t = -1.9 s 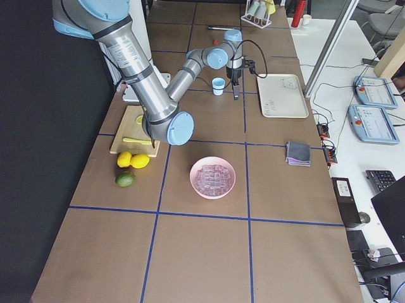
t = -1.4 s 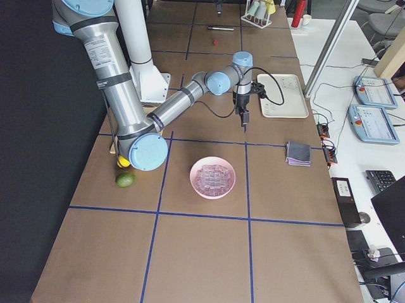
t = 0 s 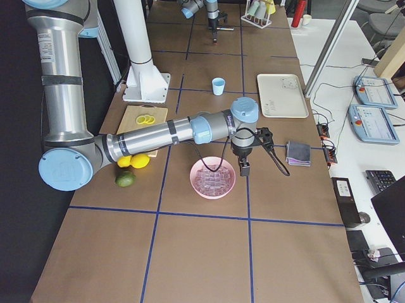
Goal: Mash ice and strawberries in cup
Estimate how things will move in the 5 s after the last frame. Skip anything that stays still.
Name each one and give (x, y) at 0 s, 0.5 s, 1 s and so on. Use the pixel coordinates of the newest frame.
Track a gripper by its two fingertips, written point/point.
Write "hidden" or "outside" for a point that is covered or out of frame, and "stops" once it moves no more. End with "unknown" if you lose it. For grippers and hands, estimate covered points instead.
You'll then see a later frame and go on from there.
red strawberry: (215, 42) (215, 42) (215, 42) (215, 42) (215, 42) (217, 44) (221, 46) (225, 49) (226, 55) (223, 64) (220, 74)
robot's left gripper: (214, 37)/(214, 43) (214, 39)/(214, 45) (215, 40)/(215, 46) (214, 40)/(214, 46) (215, 42)/(215, 45) (215, 41)/(215, 43) (219, 40)/(220, 42) (225, 45)/(226, 47) (223, 62)/(225, 64) (218, 75)/(219, 77) (217, 77)/(219, 80)
robot's right gripper: (238, 156)/(242, 175) (237, 157)/(242, 176) (238, 158)/(242, 177) (238, 158)/(242, 177) (238, 158)/(242, 176) (238, 159)/(242, 178) (232, 169)/(235, 189) (223, 186)/(226, 208) (222, 188)/(224, 211) (223, 187)/(226, 210) (224, 186)/(227, 209)

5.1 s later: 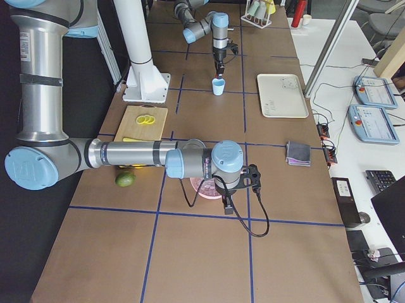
robot's left gripper: (217, 77)/(219, 80) (217, 75)/(220, 80) (222, 70)/(225, 76) (231, 57)/(234, 63) (237, 31)/(237, 36) (229, 18)/(228, 23) (225, 19)/(225, 24) (228, 23)/(228, 28) (228, 24)/(228, 29) (227, 26)/(226, 31) (226, 27)/(225, 32)

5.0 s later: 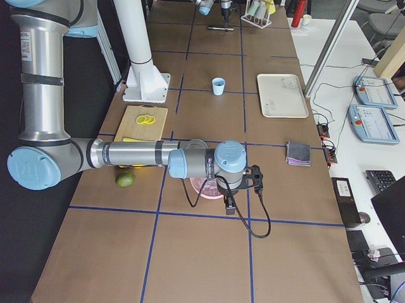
steel muddler with black tip: (221, 28) (221, 28) (221, 28) (225, 23) (231, 17) (231, 18) (230, 21) (228, 26) (224, 37) (221, 47) (223, 52)
robot's left gripper: (226, 27)/(225, 32) (225, 28)/(225, 33) (225, 30)/(225, 32) (228, 28)/(228, 29) (238, 19)/(237, 21) (246, 11)/(245, 13) (242, 16)/(241, 17) (231, 24)/(230, 25) (227, 36)/(225, 38) (227, 42)/(224, 43) (226, 46)/(224, 47)
robot's right gripper: (226, 186)/(229, 209) (226, 186)/(229, 209) (226, 186)/(229, 209) (227, 185)/(230, 207) (229, 182)/(233, 204) (230, 179)/(234, 202) stops

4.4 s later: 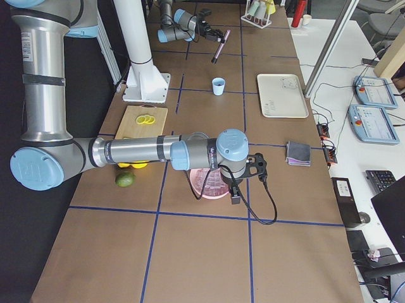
steel muddler with black tip: (221, 47) (223, 51) (224, 56) (226, 61) (227, 66) (227, 71) (228, 68) (228, 64) (229, 48) (230, 40) (231, 37)
robot's left gripper: (227, 41)/(225, 43) (226, 45)/(224, 46) (230, 51)/(227, 53) (232, 56)/(230, 58) (233, 61)/(230, 62) (233, 64)/(231, 66) (233, 65)/(230, 67) (234, 60)/(231, 62) (235, 44)/(233, 45) (237, 32)/(234, 32) (241, 33)/(240, 32)

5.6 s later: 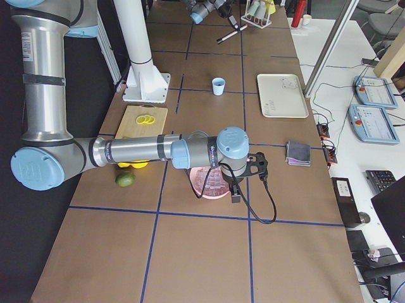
steel muddler with black tip: (232, 34) (229, 25) (225, 22) (222, 20) (221, 21) (221, 22) (220, 25) (219, 27) stops
robot's left gripper: (238, 33)/(239, 33) (234, 27)/(235, 26) (230, 23)/(230, 24) (226, 22)/(226, 23) (225, 23)/(225, 25) (225, 24)/(225, 25) (224, 26)/(224, 28) (223, 28)/(223, 29) (223, 25)/(222, 30) (223, 23)/(222, 29) (226, 10)/(224, 15)

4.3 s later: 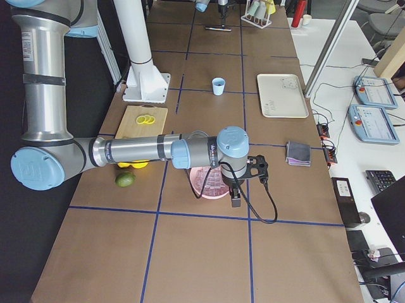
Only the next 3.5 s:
robot's left gripper: (223, 24)/(222, 30) (225, 17)/(223, 21) outside/(224, 3) outside stops
robot's right gripper: (232, 181)/(235, 203) (232, 181)/(235, 203) (231, 181)/(234, 203) (231, 181)/(234, 203) (231, 181)/(233, 204) (229, 184)/(231, 206) (223, 189)/(223, 212) (221, 192)/(221, 215)

